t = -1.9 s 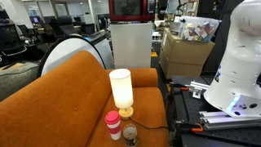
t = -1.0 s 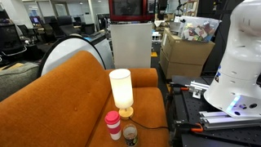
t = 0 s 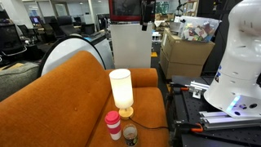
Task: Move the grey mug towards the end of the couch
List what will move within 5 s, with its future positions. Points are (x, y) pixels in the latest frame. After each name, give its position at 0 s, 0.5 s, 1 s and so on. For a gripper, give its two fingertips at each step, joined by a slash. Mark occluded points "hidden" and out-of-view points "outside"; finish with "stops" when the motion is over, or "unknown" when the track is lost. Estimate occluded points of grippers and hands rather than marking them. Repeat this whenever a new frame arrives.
gripper: (141, 25)/(143, 30) (140, 32)/(144, 37) (135, 61)/(144, 70) (132, 66)/(142, 75) (131, 66)/(141, 76) (120, 84)/(131, 95) (112, 93)/(121, 103) (107, 92)/(115, 103) (104, 110)/(113, 122) (107, 125)/(116, 137) (107, 124)/(115, 136)

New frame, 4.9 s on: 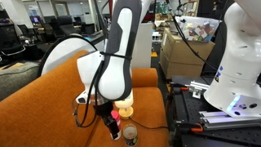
gripper: (107, 124)/(115, 136) (104, 126)/(113, 138) (102, 136)/outside (103, 140)/outside (105, 142)/outside (105, 144)/outside (104, 145)/outside outside outside outside outside

